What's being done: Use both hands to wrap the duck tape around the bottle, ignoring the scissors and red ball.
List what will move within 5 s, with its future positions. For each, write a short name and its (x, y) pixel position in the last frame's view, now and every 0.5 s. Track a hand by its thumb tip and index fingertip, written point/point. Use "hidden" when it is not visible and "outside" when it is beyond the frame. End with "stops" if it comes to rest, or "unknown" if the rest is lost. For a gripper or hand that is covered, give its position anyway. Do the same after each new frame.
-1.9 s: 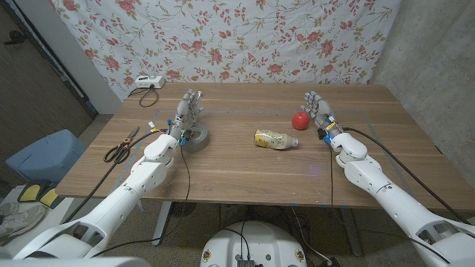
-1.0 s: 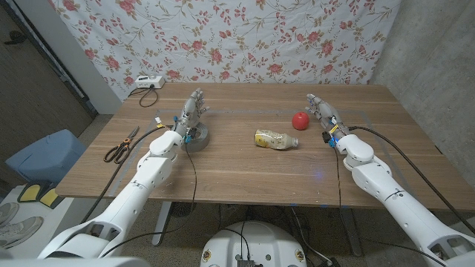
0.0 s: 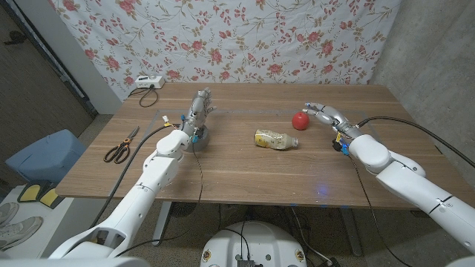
right robot hand: (303, 111)/(305, 105) (299, 119)/(302, 110) (295, 128)/(298, 116) (293, 135)/(295, 120) (290, 139)/(291, 123) (286, 143)/(286, 127) (283, 146)/(281, 131) (282, 150)/(281, 133) (280, 152)/(281, 134) (278, 151)/(279, 131) (276, 154)/(277, 132)

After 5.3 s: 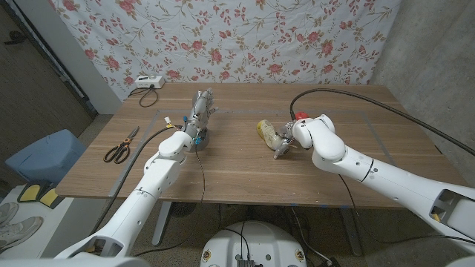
plastic bottle with yellow label: (271, 136) (272, 136) (273, 136) (274, 134) (275, 132) (275, 131) (274, 130) (274, 127) (275, 121) (274, 116) (273, 113)
left robot hand: (217, 109)/(212, 91) (217, 109)/(212, 91) (218, 109)/(212, 91) (219, 107)/(214, 90) (221, 106)/(215, 89) (222, 106)/(217, 88) (224, 106)/(219, 88) (225, 97)/(221, 90) (227, 95)/(220, 95) (226, 105)/(214, 100) (218, 115)/(208, 107)
right robot hand: (275, 157)/(277, 133) (270, 148)/(276, 129) (273, 145)/(274, 125) (280, 144)/(275, 124) (280, 144)/(278, 123) (276, 143)/(277, 123) (274, 142)/(275, 121) (273, 139)/(275, 118) (274, 132)/(277, 112) (274, 127)/(279, 107) (273, 125)/(279, 105)

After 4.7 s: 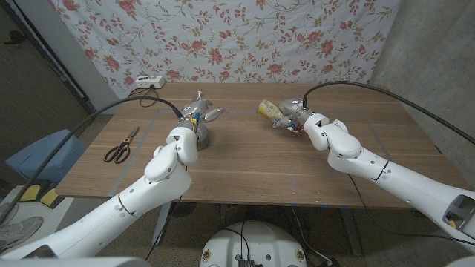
plastic bottle with yellow label: (274, 114) (273, 112) (272, 110) (271, 109) (270, 109) (269, 108) (267, 108) (265, 107) (265, 105) (266, 103) (267, 100)
roll of gray duct tape: (194, 137) (194, 137) (194, 137) (194, 137) (194, 137) (194, 137) (194, 137) (193, 133) (198, 118) (203, 99) (204, 81)
left robot hand: (224, 110)/(212, 103) (215, 119)/(205, 110) (208, 125)/(197, 116) (204, 132)/(191, 123) (202, 137)/(189, 127) (201, 139)/(189, 130) (203, 137)/(190, 131) (205, 130)/(192, 128) (211, 118)/(199, 114) (216, 103)/(203, 96) (218, 85)/(203, 79)
right robot hand: (273, 126)/(279, 106) (272, 125)/(279, 105) (271, 123)/(278, 103) (269, 122)/(277, 102) (268, 122)/(275, 102) (266, 122)/(274, 101) (265, 121)/(272, 100) (264, 120)/(270, 99) (264, 119)/(270, 98) (265, 116)/(272, 96) (267, 113)/(274, 94)

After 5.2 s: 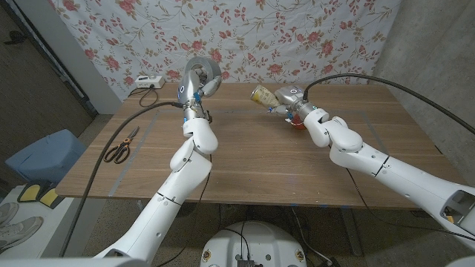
plastic bottle with yellow label: (268, 99) (269, 101) (266, 102) (261, 102) (255, 102) (248, 102) (245, 102) (245, 102) (246, 102) (247, 103) (250, 99)
roll of gray duct tape: (203, 75) (208, 59) (219, 49) (233, 45) (245, 44) (253, 44) (257, 45) (260, 46) (261, 47) (260, 52) (257, 56)
left robot hand: (219, 78)/(202, 73) (223, 59)/(205, 57) (232, 47)/(215, 47) (243, 41)/(228, 40) (252, 40)/(239, 38) (258, 39)/(246, 37) (261, 39)/(250, 36) (262, 39)/(251, 37) (263, 40)/(252, 39) (262, 45)/(251, 42) (258, 50)/(248, 46)
right robot hand: (268, 112)/(275, 93) (268, 114)/(275, 95) (265, 116)/(273, 96) (260, 116)/(268, 97) (254, 115)/(261, 96) (249, 114)/(255, 95) (246, 114)/(252, 94) (246, 114)/(252, 95) (246, 114)/(252, 95) (247, 115)/(253, 95) (250, 111)/(256, 91)

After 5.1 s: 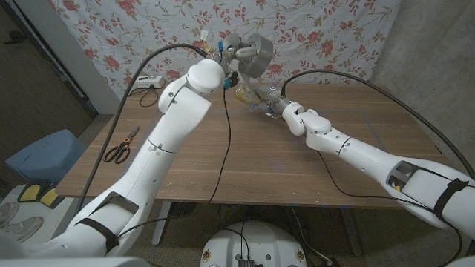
plastic bottle with yellow label: (251, 98) (259, 90) (260, 87) (262, 86) (263, 85) (267, 84) (271, 83) (271, 78) (272, 72) (276, 63) (277, 56)
roll of gray duct tape: (256, 56) (259, 67) (268, 67) (270, 45) (268, 34) (277, 56) (281, 76) (266, 86) (250, 93) (241, 96) (244, 96)
left robot hand: (258, 50)/(248, 47) (257, 62)/(250, 58) (264, 63)/(258, 60) (267, 44)/(261, 39) (269, 32)/(260, 29) (275, 54)/(268, 52) (278, 74)/(272, 72) (268, 86)/(259, 80) (256, 96)/(246, 87) (244, 99)/(237, 92) (241, 97)/(235, 92)
right robot hand: (250, 110)/(256, 90) (257, 101)/(264, 83) (258, 97)/(265, 79) (259, 96)/(267, 78) (261, 96)/(268, 77) (265, 95)/(272, 77) (268, 93)/(275, 76) (270, 88)/(275, 72) (272, 82)/(277, 66) (273, 73)/(282, 59) (275, 68)/(284, 54)

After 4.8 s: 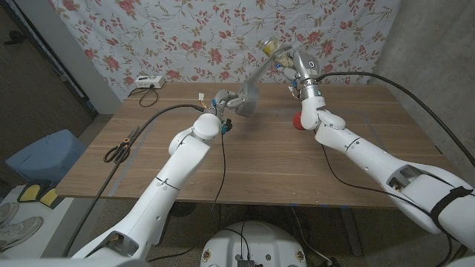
plastic bottle with yellow label: (278, 56) (275, 58) (267, 63) (259, 66) (254, 68) (253, 71) (253, 71) (253, 70) (252, 69) (252, 70) (253, 73)
roll of gray duct tape: (247, 99) (237, 90) (233, 80) (233, 75) (235, 75) (236, 74) (235, 72) (247, 59) (247, 53) (247, 54) (239, 65)
left robot hand: (244, 100)/(237, 96) (235, 91)/(229, 86) (232, 85)/(224, 78) (231, 82)/(225, 74) (235, 80)/(227, 72) (235, 74)/(232, 65) (233, 71)/(235, 60) (239, 63)/(243, 50) (239, 56)/(242, 45) (238, 58)/(241, 46) (235, 66)/(238, 55)
right robot hand: (276, 67)/(284, 53) (272, 70)/(282, 56) (264, 75)/(276, 62) (255, 77)/(272, 65) (251, 79)/(266, 65) (250, 81)/(264, 68) stops

